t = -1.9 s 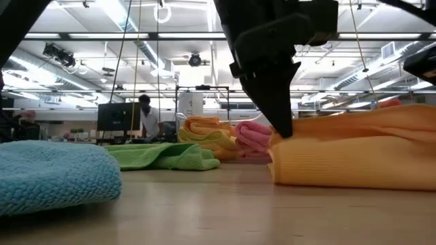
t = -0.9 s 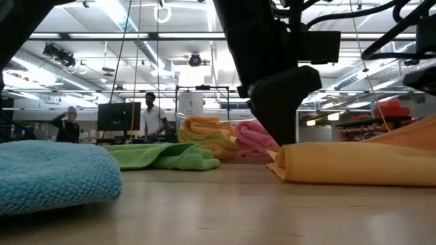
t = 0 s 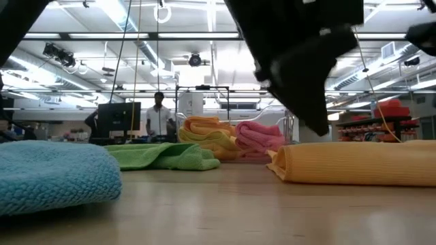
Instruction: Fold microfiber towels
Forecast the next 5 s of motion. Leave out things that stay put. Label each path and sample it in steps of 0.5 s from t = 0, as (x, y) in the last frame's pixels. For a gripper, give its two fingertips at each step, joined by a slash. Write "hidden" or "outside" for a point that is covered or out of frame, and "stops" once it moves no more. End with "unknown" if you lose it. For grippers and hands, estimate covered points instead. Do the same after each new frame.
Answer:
orange microfiber towel: (368, 163) (368, 165) (368, 166) (368, 166) (368, 166) (369, 167) (378, 175) (378, 178) stops
robot's left gripper: (316, 128)/(324, 133) (307, 166)/(314, 174) (311, 167)/(319, 174) (315, 150)/(321, 158) (312, 129)/(314, 140) (287, 164)/(286, 175) (327, 184)/(334, 195) (327, 138)/(333, 143) (301, 130)/(307, 137) (271, 129)/(273, 135) (321, 132)/(326, 135)
robot's right gripper: outside outside outside outside outside outside/(424, 114) outside/(435, 120) outside (432, 84)/(400, 85) (419, 107)/(395, 106) (431, 130)/(410, 133)

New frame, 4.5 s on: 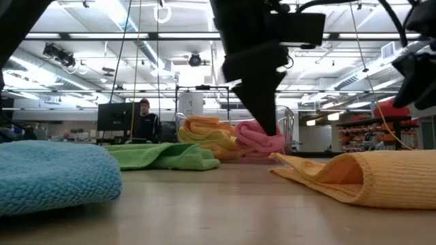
orange microfiber towel: (378, 178) (379, 179) (380, 181) (381, 182) (381, 182) (381, 182) (381, 182) (381, 181) (383, 172) (388, 147) (385, 142)
robot's left gripper: (271, 129)/(273, 135) (321, 132)/(326, 135) (316, 167)/(321, 173) (313, 139)/(317, 142) (347, 119)/(347, 131) (343, 161)/(334, 192) (355, 170)/(349, 201) (349, 193)/(350, 209) (352, 172)/(352, 172) (386, 130)/(387, 130) (390, 103)/(391, 103)
robot's right gripper: (419, 107)/(395, 106) (431, 130)/(410, 133) (403, 150)/(389, 150) outside/(402, 121) outside/(434, 117) outside/(429, 116) outside outside outside outside outside/(429, 125)

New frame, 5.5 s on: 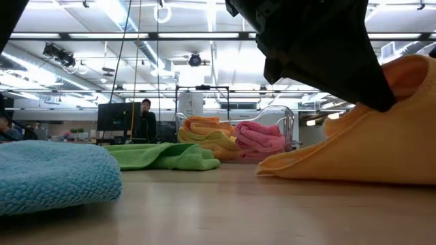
orange microfiber towel: (381, 136) (378, 137) (388, 167) (395, 182) hidden hidden hidden hidden hidden hidden hidden
robot's left gripper: (386, 107)/(389, 106) (381, 116)/(386, 115) (398, 126)/(433, 118) (376, 134)/(398, 131) (355, 151)/(366, 152) (356, 151)/(365, 152) (355, 152)/(364, 152) stops

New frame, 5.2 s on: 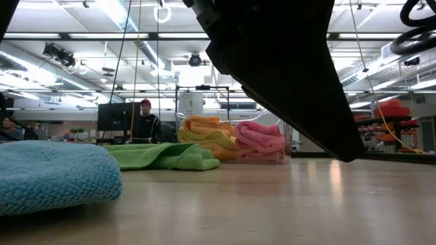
robot's left gripper: (350, 155)/(355, 156) (350, 156)/(355, 157) (350, 156)/(355, 157) (329, 119)/(331, 117) (321, 97)/(322, 94) (385, 81)/(394, 79) (364, 157)/(384, 162) (358, 164)/(377, 169) stops
robot's right gripper: outside outside outside outside outside/(379, 174) outside/(382, 91) outside/(414, 107) outside/(431, 166) outside/(395, 115) outside/(415, 180) outside/(416, 126)

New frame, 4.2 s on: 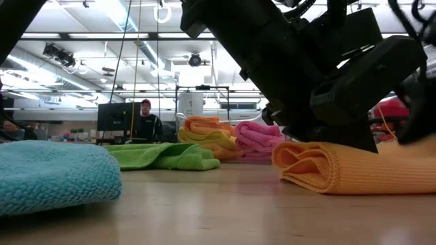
orange microfiber towel: (371, 167) (372, 167) (374, 167) (375, 167) (375, 167) (364, 161) (361, 161) (361, 161) (371, 164) (381, 166) (388, 169)
robot's left gripper: (358, 164)/(378, 169) (358, 164)/(378, 169) (358, 163)/(377, 168) (416, 121)/outside (345, 185)/(354, 188) (291, 179)/(294, 181) (298, 163)/(301, 164) (323, 146)/(325, 147) (325, 144)/(328, 145) (358, 125)/(362, 126) (362, 122)/(366, 123)
robot's right gripper: outside/(398, 141) outside/(424, 156) outside/(416, 132) outside/(396, 126) outside/(391, 118) (396, 108)/(369, 103) (348, 142)/(341, 133) (352, 150)/(347, 142) (418, 177)/(395, 171) outside outside

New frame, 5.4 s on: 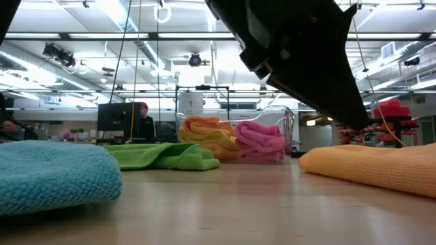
orange microfiber towel: (388, 169) (387, 168) (386, 169) (389, 167) (397, 167) (405, 168) (414, 168) (419, 167) (416, 168) (412, 167) (413, 169)
robot's left gripper: (361, 124)/(364, 125) (354, 128)/(359, 130) (354, 129)/(358, 130) (355, 129)/(357, 130) (351, 131)/(354, 132) (380, 113)/(386, 114) outside (425, 171)/(427, 172) (397, 107)/(402, 107) (435, 108)/outside outside

